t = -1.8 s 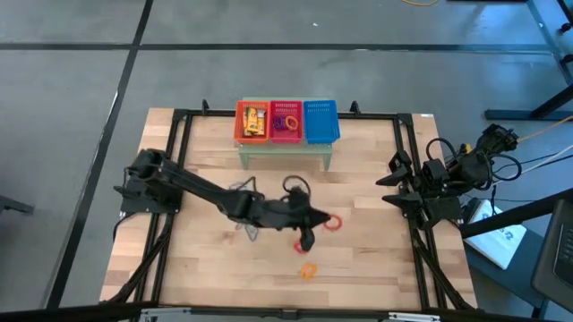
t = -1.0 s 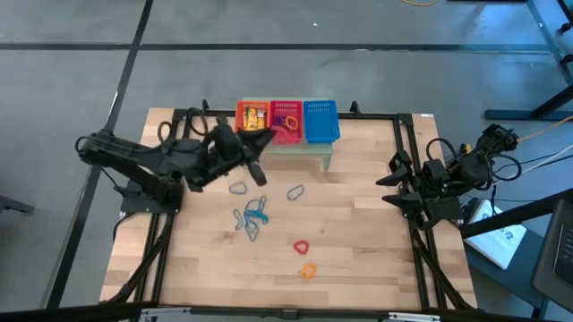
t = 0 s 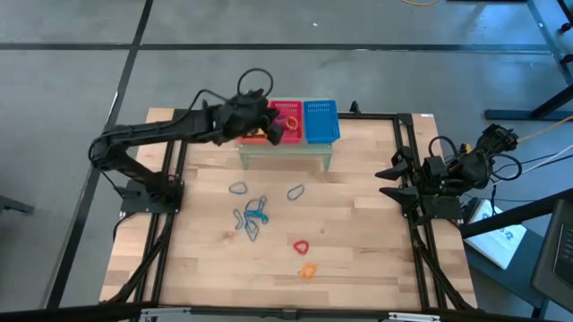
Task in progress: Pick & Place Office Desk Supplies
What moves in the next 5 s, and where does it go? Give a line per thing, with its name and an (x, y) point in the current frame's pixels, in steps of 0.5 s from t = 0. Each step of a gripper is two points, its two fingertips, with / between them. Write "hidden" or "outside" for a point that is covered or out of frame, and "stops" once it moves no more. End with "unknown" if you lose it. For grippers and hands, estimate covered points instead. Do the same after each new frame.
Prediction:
robot's left gripper: (278, 110)/(279, 111) (285, 106)/(286, 107) (286, 111)/(287, 112) (283, 111)/(287, 116) (296, 106)/(301, 114) (294, 178)/(298, 189) (296, 229)/(299, 241) (303, 237)/(305, 249) (301, 244)/(298, 257) (301, 244)/(297, 256) (297, 253)/(293, 262)

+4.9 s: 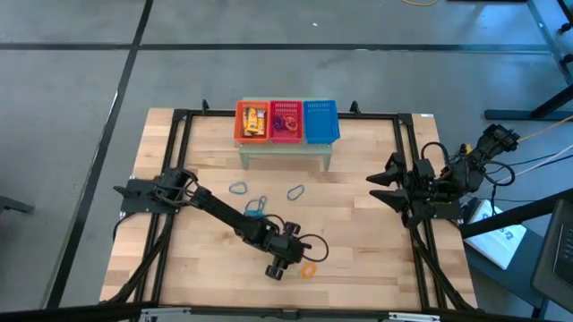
red hair tie: hidden hidden (310, 239) (323, 208) hidden hidden hidden hidden (286, 134) stops
robot's left gripper: (298, 252)/(294, 262) (296, 251)/(296, 255) (314, 240)/(314, 241) (329, 209)/(329, 210) (311, 156)/(311, 157) (292, 124)/(293, 124) (286, 118)/(288, 121) (287, 112)/(293, 120) (312, 155)/(314, 165) (314, 188)/(319, 201) (314, 202)/(319, 216)
robot's right gripper: (370, 192)/(367, 180) (369, 192)/(366, 179) (369, 192)/(366, 180) (367, 190)/(365, 177) (367, 190)/(365, 177) (367, 190)/(365, 177) (367, 188)/(365, 175) (367, 188)/(365, 175) (367, 188)/(365, 175) (370, 190)/(367, 177) (422, 215)/(407, 202)

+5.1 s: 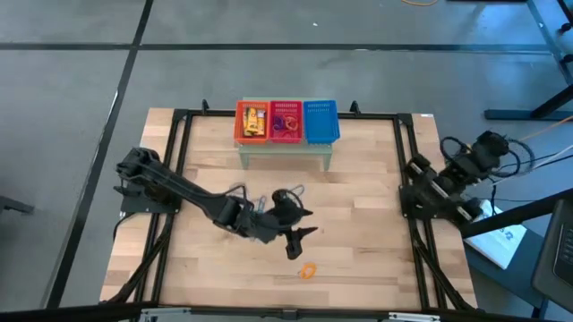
orange hair tie: (308, 271) (308, 271) (308, 271) hidden hidden hidden hidden hidden (346, 173) (345, 163) (337, 149)
robot's left gripper: (314, 208)/(319, 221) (307, 239)/(311, 250) (305, 243)/(310, 256) (312, 251)/(317, 265) (302, 251)/(306, 265) (303, 253)/(306, 264) (307, 254)/(308, 256) (324, 240)/(324, 241) (351, 189)/(352, 191) (352, 132)/(353, 134) (330, 136)/(331, 138)
robot's right gripper: (429, 207)/(415, 194) (398, 214)/(386, 203) (399, 215)/(387, 204) (399, 215)/(387, 205) (401, 219)/(389, 208) stops

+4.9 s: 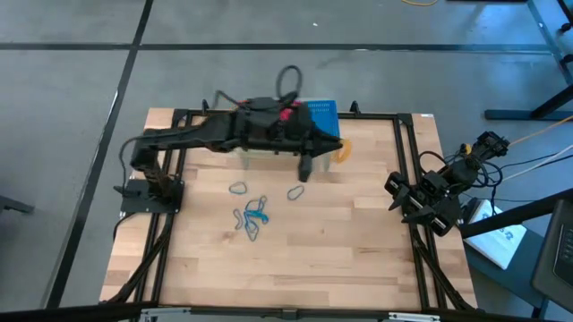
orange hair tie: (342, 150) (318, 142) (294, 134) (285, 128) (285, 123) (285, 117) (292, 124) stops
robot's left gripper: (340, 136)/(340, 137) (296, 144)/(296, 146) (280, 129)/(280, 130) (286, 115)/(287, 116) (282, 106)/(283, 107) (279, 107)/(282, 109) (280, 102)/(286, 106) (287, 121)/(291, 129) (280, 161)/(284, 171) (284, 184)/(287, 194) (281, 193)/(283, 204)
robot's right gripper: (402, 222)/(389, 211) (401, 219)/(389, 207) (402, 218)/(390, 207) (401, 219)/(389, 207) (401, 220)/(389, 208) (400, 220)/(388, 208) (400, 220)/(388, 208) (418, 227)/(404, 216) (431, 236)/(415, 225) (417, 233)/(401, 222) (447, 245)/(429, 238)

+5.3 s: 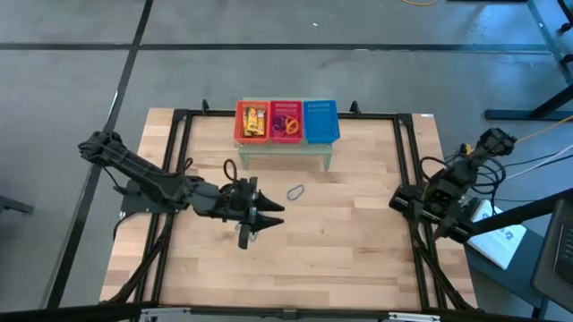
robot's left gripper: (286, 204)/(285, 214) (284, 188)/(285, 198) (279, 183)/(283, 193) (279, 176)/(283, 184) (271, 161)/(274, 170) (237, 160)/(237, 168) (228, 170)/(231, 180) (231, 187)/(234, 195) (229, 181)/(232, 190) stops
robot's right gripper: (432, 242)/(414, 233) (395, 189)/(383, 180) (384, 175)/(377, 167) (373, 156)/(373, 153) (358, 167)/(356, 167) (353, 150)/(356, 142) (314, 186)/(322, 179) (305, 200)/(311, 192) (292, 196)/(298, 188) (291, 205)/(298, 198) (291, 201)/(296, 197)

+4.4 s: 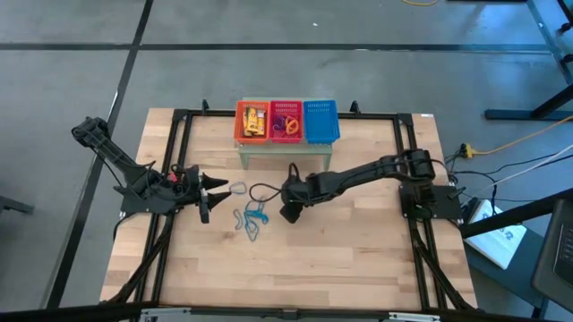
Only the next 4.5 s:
robot's right gripper: (291, 203)/(297, 196) (290, 202)/(296, 196) (291, 199)/(292, 199) (281, 201)/(281, 201) (264, 189)/(264, 189) (273, 202)/(281, 194) (274, 202)/(282, 195) (275, 195)/(284, 189) (272, 204)/(281, 198) (286, 219)/(287, 207)

